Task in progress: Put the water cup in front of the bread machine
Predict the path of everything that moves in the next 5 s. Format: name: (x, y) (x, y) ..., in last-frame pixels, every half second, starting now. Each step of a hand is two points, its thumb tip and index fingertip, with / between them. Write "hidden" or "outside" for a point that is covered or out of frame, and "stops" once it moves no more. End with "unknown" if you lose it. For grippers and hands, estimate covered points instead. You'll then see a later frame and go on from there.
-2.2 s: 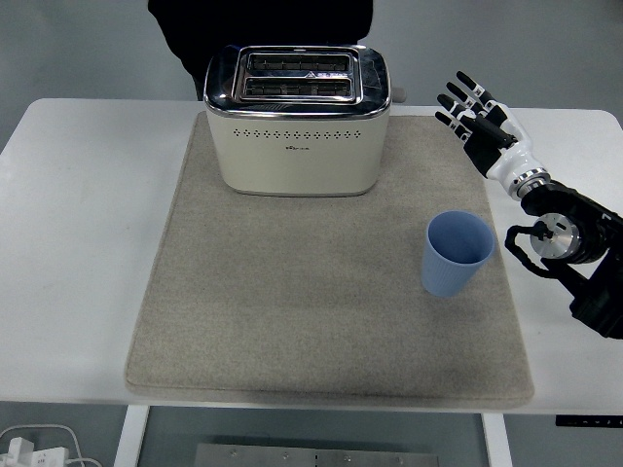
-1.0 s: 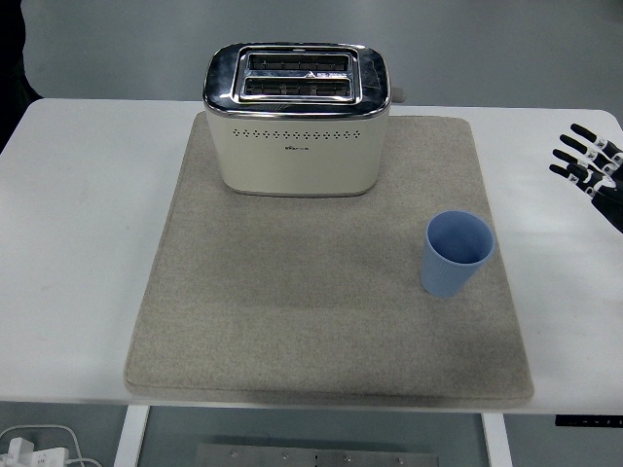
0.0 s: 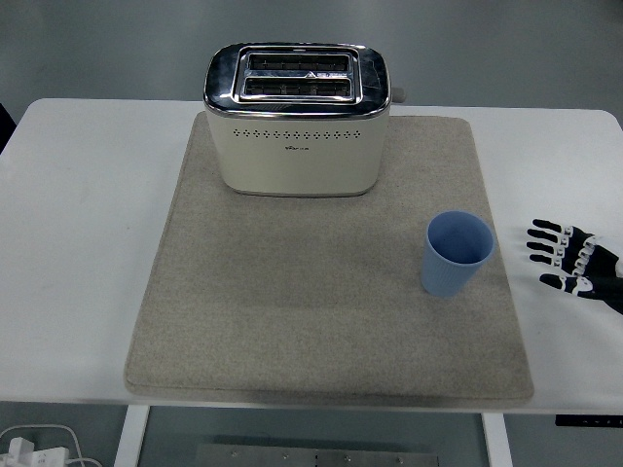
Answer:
black and white robot hand: (540, 278)/(533, 222) (526, 265)/(526, 209) (525, 256)/(526, 202) (536, 251)/(539, 200) (542, 248)/(545, 198) (546, 236)/(550, 185) (550, 226)/(555, 174) (556, 237)/(558, 184) (549, 245)/(550, 191) (531, 243)/(539, 187) (512, 246)/(524, 191)

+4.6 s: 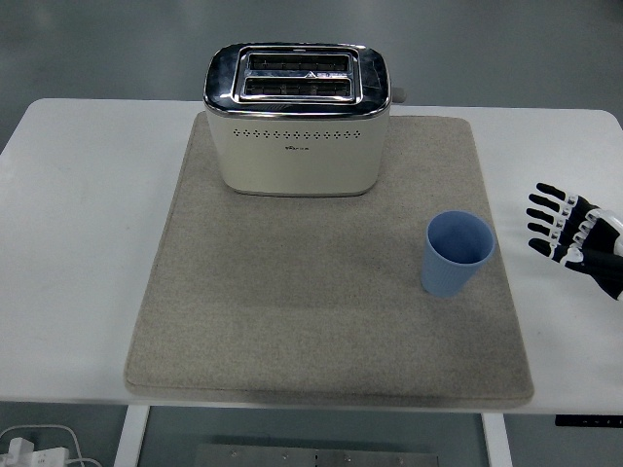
black and white robot hand: (529, 242)/(537, 186) (509, 247)/(521, 192) (499, 240)/(513, 184) (518, 213)/(536, 166) (547, 182)/(566, 140) (539, 185)/(551, 138) (518, 217)/(523, 156) (502, 250)/(504, 178) (474, 275)/(476, 204) (452, 275)/(456, 205) (435, 275)/(440, 205)

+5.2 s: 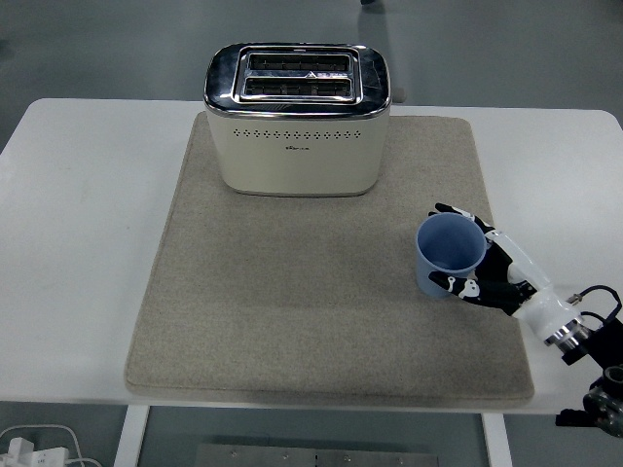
blue plastic cup: (449, 254) (448, 253) (443, 256) (423, 238) (370, 218) (343, 209) (320, 212) (313, 216) (311, 218) (315, 219) (320, 218)
black and white robot hand: (429, 275)/(435, 205) (426, 274)/(433, 205) (421, 274)/(425, 211) (401, 256)/(405, 193) (348, 236)/(352, 174) (320, 227)/(323, 165) (299, 229)/(302, 170) (291, 232)/(294, 176) (289, 236)/(293, 178) (294, 236)/(301, 173) (302, 235)/(312, 171)

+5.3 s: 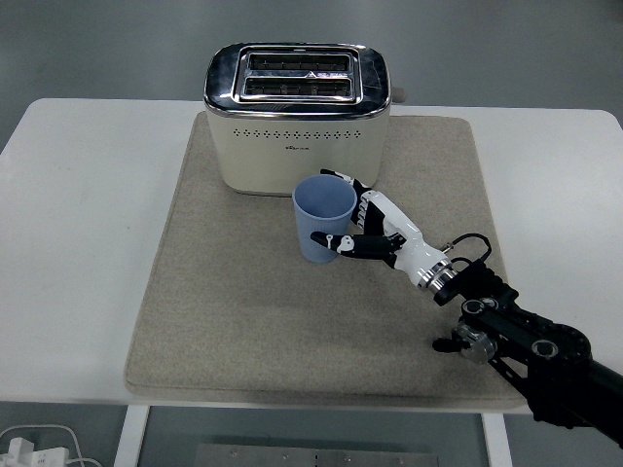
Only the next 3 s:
black and white robot hand: (311, 235)/(320, 171) (326, 242)/(337, 177) (342, 241)/(352, 178) (364, 236)/(375, 175) (408, 203)/(423, 148) (444, 153)/(463, 112) (447, 115)/(467, 85)

